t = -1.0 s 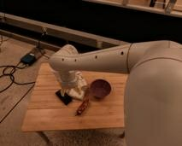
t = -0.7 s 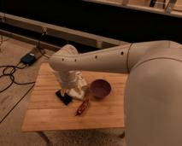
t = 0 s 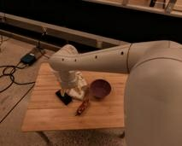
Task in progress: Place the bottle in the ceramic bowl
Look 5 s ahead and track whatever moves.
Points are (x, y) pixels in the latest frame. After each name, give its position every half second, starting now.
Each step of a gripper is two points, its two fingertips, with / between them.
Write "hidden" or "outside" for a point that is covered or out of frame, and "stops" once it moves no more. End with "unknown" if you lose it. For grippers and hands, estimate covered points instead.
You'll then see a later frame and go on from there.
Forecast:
robot's right gripper: (63, 96)/(81, 94) (63, 96)/(81, 94) (63, 96)/(81, 94) (63, 96)/(81, 94) (68, 93)/(85, 90) (73, 87)/(87, 83) (76, 83)/(89, 79) (75, 81)/(87, 77) (74, 81)/(86, 77) (74, 84)/(85, 80) (79, 81)/(82, 81)

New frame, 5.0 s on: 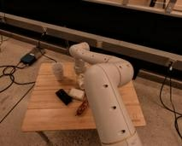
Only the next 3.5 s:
small white bottle: (81, 80) (84, 75) (91, 80) (96, 84) (99, 85) (99, 86) (98, 87) (98, 88)
robot's right gripper: (79, 81)/(82, 81) (82, 77)/(83, 77) (89, 80)/(90, 80) (95, 84)/(96, 84) (95, 86)/(103, 85) (90, 86)/(107, 85) (87, 86)/(105, 85) (88, 84)/(105, 83)

